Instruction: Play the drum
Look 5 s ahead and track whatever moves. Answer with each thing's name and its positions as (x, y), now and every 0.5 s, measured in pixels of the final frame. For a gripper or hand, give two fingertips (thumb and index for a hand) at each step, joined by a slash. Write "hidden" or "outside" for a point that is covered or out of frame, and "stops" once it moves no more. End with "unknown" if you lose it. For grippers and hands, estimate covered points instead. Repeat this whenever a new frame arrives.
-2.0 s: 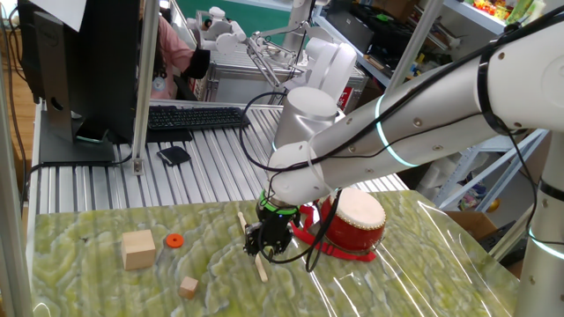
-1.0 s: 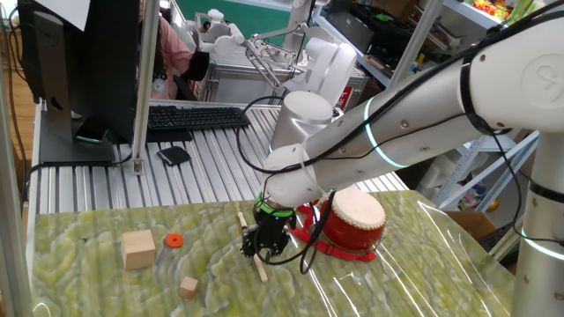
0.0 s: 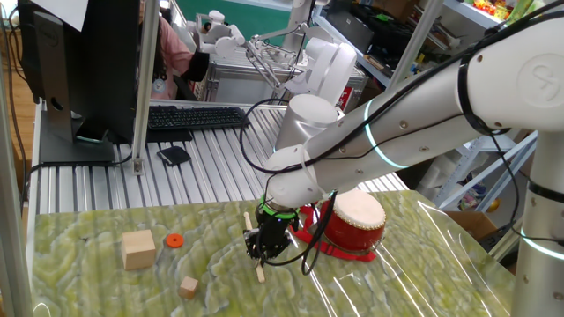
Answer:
wooden drumstick: (254, 247) (257, 245) (260, 242) (263, 240) (269, 233) (273, 228) (285, 219) (297, 210) (308, 207) (321, 206) (329, 204)
human hand on the right: (211, 28)/(206, 26) (212, 26)/(208, 24) (213, 25)/(209, 22) (215, 23)/(210, 20) (218, 18)/(213, 15) (220, 15)/(216, 12) (227, 10)/(222, 7) (233, 6)/(228, 3) (239, 4)/(233, 2) (244, 4)/(239, 1) (248, 4)/(243, 1)
gripper: (255, 267)/(261, 267) (256, 266)/(260, 266) (259, 264)/(264, 264) (266, 260)/(270, 260) (272, 252)/(276, 252) (277, 246)/(281, 246) (288, 238)/(292, 238) (299, 227)/(304, 227) (311, 223)/(316, 223) (324, 223)/(329, 223) (333, 220)/(338, 220)

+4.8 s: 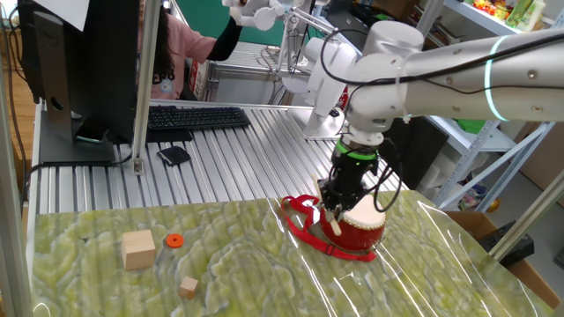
wooden drumstick: (327, 204) (333, 203) (336, 202) (339, 201) (342, 200) (346, 199) (348, 199) (349, 198) (349, 197) (346, 199) (344, 201)

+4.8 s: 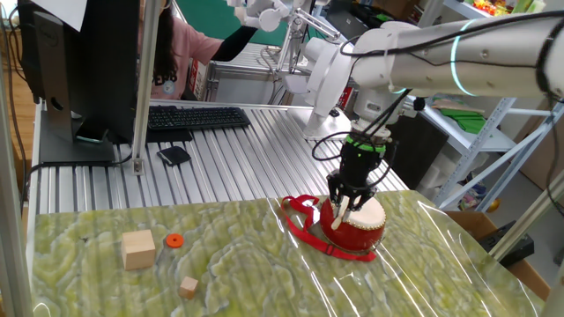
wooden drumstick: (345, 201) (342, 202) (339, 203) (333, 205) (326, 210) (312, 213) (302, 214) (292, 216) (281, 217) (271, 220) (264, 224)
human hand on the right: (250, 5)/(244, 2) (251, 4)/(245, 1) (252, 4)/(247, 1) (251, 4)/(246, 1) (247, 4)/(242, 1) (239, 4)/(235, 2) (234, 6)/(229, 4) (229, 7)/(225, 5) (224, 9)/(220, 7) (219, 12)/(215, 10) (216, 15)/(211, 12)
gripper: (338, 220)/(342, 222) (339, 219)/(344, 221) (338, 218)/(343, 219) (339, 219)/(343, 219) (336, 224)/(340, 224) (324, 227)/(328, 227) (309, 230)/(313, 230) (300, 232)/(305, 232) (287, 235)/(291, 235) (277, 239)/(282, 239) (267, 242)/(271, 242)

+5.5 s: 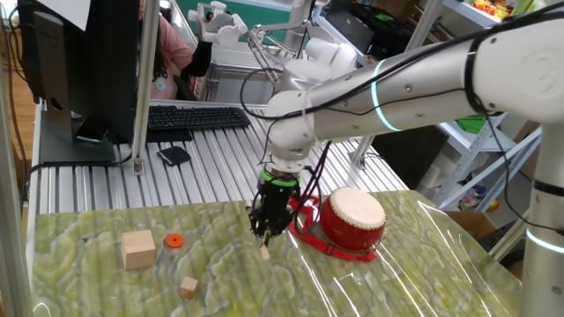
wooden drumstick: (257, 228) (256, 231) (253, 235) (251, 239) stops
human hand on the right: (213, 18)/(209, 15) (212, 20)/(208, 17) (211, 22)/(207, 19) (210, 25)/(205, 22) (209, 26)/(205, 23) (209, 27)/(205, 24) (209, 27)/(204, 24) (209, 26)/(205, 23) (213, 22)/(208, 19) (218, 16)/(213, 13) (226, 10)/(221, 7)
gripper: (260, 248)/(264, 248) (256, 252)/(261, 252) (255, 256)/(259, 256) (253, 258)/(258, 258) (253, 258)/(257, 258) (252, 260)/(256, 260) (251, 260)/(256, 260) (249, 261)/(259, 261) (248, 256)/(270, 256) (260, 247)/(283, 246) (282, 240)/(295, 239)

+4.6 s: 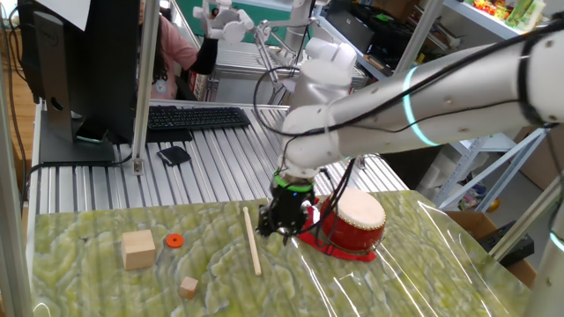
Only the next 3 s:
human hand on the right: (219, 15)/(214, 11) (228, 9)/(223, 6) (236, 7)/(231, 4) (245, 8)/(240, 5) stops
gripper: (264, 246)/(286, 245) (285, 240)/(298, 239) (310, 234)/(310, 234) (332, 239)/(332, 239) stops

